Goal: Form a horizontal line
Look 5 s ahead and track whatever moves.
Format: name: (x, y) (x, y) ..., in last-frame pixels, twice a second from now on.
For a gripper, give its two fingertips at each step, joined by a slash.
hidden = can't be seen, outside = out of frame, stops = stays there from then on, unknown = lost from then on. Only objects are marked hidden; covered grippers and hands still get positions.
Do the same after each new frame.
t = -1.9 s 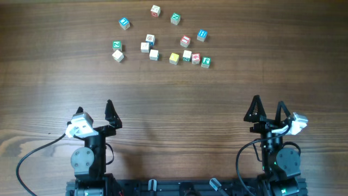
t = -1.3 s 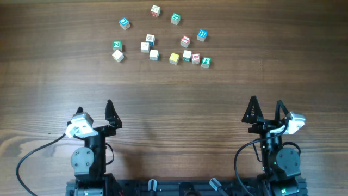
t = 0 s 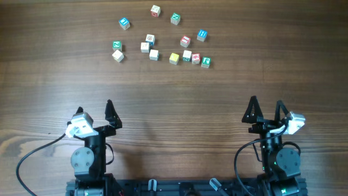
robot's right gripper: (254, 97)/(278, 101) (254, 97)/(278, 101) (254, 97)/(278, 101) (254, 97)/(278, 101) (254, 97)/(278, 101) (254, 97)/(278, 101) (254, 97)/(278, 101) (255, 96)/(279, 101) (257, 78)/(284, 82) (227, 11)/(259, 15) (204, 45)/(204, 45)

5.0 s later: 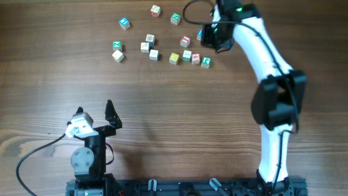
white block with red letter: (196, 58) (194, 61) hidden (203, 66) stops
block with green J: (206, 62) (206, 62) hidden hidden hidden hidden hidden hidden (192, 50) (198, 47) (204, 45)
robot's right gripper: (204, 45)/(204, 45) (187, 58)/(191, 58) (193, 75)/(208, 76) (197, 62)/(220, 63) (193, 68)/(211, 70) (188, 53)/(210, 55) (188, 45)/(210, 47) (174, 47)/(197, 48) (182, 42)/(188, 42) (195, 49)/(203, 49) (200, 34)/(220, 34)

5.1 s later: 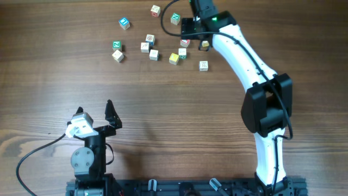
block with green J: (205, 45) (206, 42) hidden hidden (213, 44) (213, 44) (213, 44) hidden hidden hidden hidden
robot's right gripper: (185, 30)/(205, 29) (198, 40)/(217, 37) (201, 42)/(210, 40) (203, 51)/(226, 46) (204, 39)/(228, 35) (204, 39)/(228, 34) (199, 39)/(223, 35) (198, 32)/(219, 30) (193, 64)/(207, 64) (195, 63)/(210, 63) (199, 65)/(207, 65)

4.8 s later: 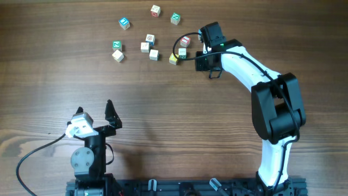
white block with red letter: hidden hidden (216, 102) (213, 96) (214, 94) (209, 92) hidden hidden (213, 94) stops
robot's right gripper: (198, 65)/(208, 65) (201, 67)/(207, 67) (212, 98)/(219, 98) (210, 94)/(217, 94) (211, 92)/(219, 92) (204, 84)/(219, 85) (204, 93)/(215, 92) (209, 94)/(216, 93) (199, 60)/(226, 56) (190, 14)/(206, 16) (177, 52)/(195, 53)

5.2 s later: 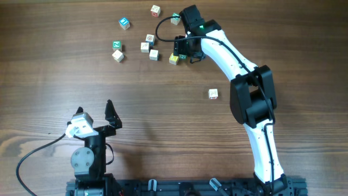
white block with green N: (182, 53) (182, 53) (183, 54) (186, 52) (193, 47) (194, 81) (193, 104) (196, 101) stops
robot's right gripper: (177, 52)/(193, 53) (178, 51)/(190, 53) (176, 49)/(189, 51) (183, 51)/(191, 52) (191, 40)/(197, 41) (186, 81)/(193, 81) (189, 102)/(196, 102) (193, 96)/(200, 95) (191, 93)/(204, 92) (184, 91)/(195, 88) (186, 103)/(189, 102)

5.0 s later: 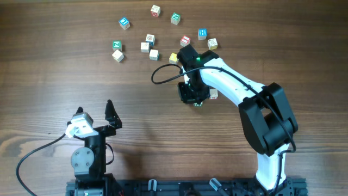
robot's right gripper: (186, 103)/(189, 102) (195, 99)/(198, 98) (194, 105)/(197, 105) (199, 112)/(202, 112) (203, 109)/(203, 109) (204, 108)/(204, 108) (205, 109)/(205, 109) (205, 106)/(205, 106) (206, 105)/(206, 105) (192, 107)/(192, 107) (199, 100)/(199, 100)

